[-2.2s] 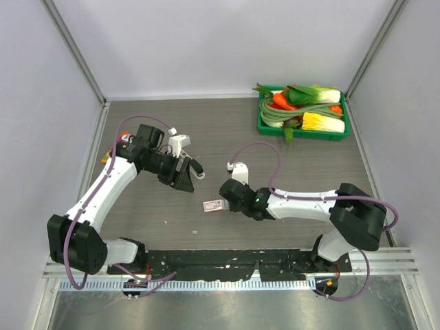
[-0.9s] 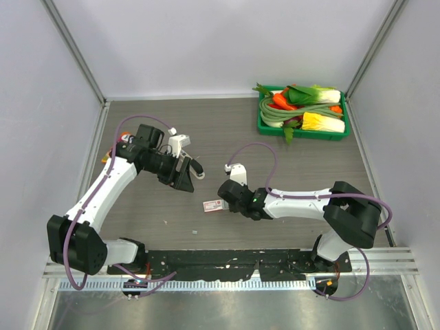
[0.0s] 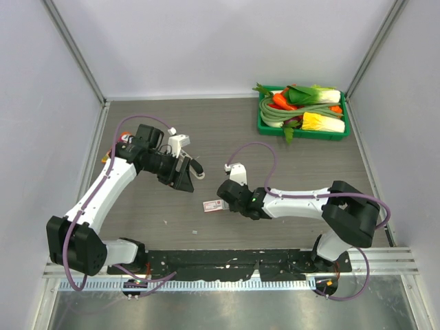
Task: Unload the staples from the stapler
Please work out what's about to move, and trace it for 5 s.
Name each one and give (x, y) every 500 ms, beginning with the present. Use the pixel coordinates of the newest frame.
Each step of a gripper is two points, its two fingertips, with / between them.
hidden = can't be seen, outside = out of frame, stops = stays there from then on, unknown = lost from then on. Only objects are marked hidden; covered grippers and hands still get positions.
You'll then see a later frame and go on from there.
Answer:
robot's left gripper: (182, 184)/(194, 190) (182, 184)/(193, 189) (182, 184)/(194, 189) (182, 184)/(194, 190) (182, 184)/(193, 190) (182, 184)/(193, 190) (183, 185)/(195, 191) (201, 185)/(212, 192) (216, 182)/(226, 191) (222, 182)/(231, 191) (224, 187)/(231, 199)
robot's right gripper: (233, 200)/(235, 200) (232, 201)/(234, 200) (231, 200)/(236, 199) (231, 200)/(235, 199) (232, 200)/(234, 200) (233, 200)/(234, 200) (234, 196)/(239, 195) (250, 185)/(257, 185) (249, 189)/(255, 189) stops

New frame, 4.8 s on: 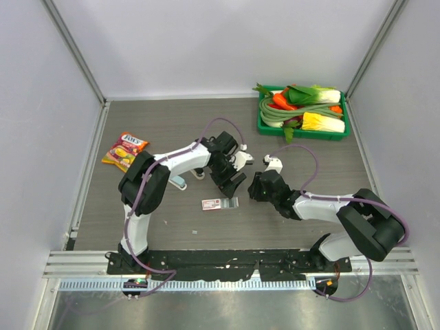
robot's left gripper: (224, 187)/(232, 198) (224, 188)/(232, 201) (223, 187)/(231, 200) (221, 182)/(230, 197) (201, 191)/(210, 202) (200, 194)/(207, 204) (199, 197)/(206, 207) stops
robot's right gripper: (249, 189)/(255, 190) (249, 189)/(255, 190) (250, 189)/(256, 189) (247, 184)/(254, 185) (231, 195)/(236, 195) (228, 197)/(233, 197) (230, 201)/(235, 201) stops

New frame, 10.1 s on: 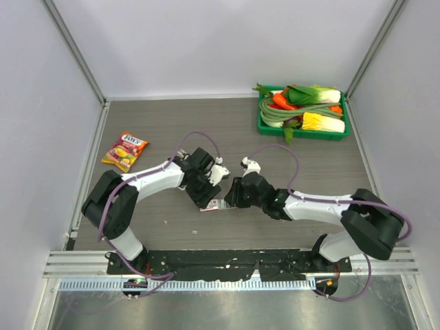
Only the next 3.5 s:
robot's left gripper: (199, 198)/(206, 207) (200, 195)/(208, 207) (199, 198)/(205, 212) (189, 198)/(194, 209) (191, 200)/(194, 207) (197, 197)/(201, 204) (200, 196)/(204, 202) (200, 195)/(205, 203)
robot's right gripper: (226, 199)/(231, 198) (235, 194)/(241, 193) (236, 201)/(242, 201) (232, 202)/(238, 202) (232, 202)/(236, 202) (231, 201)/(235, 201) (227, 202)/(231, 201) (225, 201)/(233, 200)

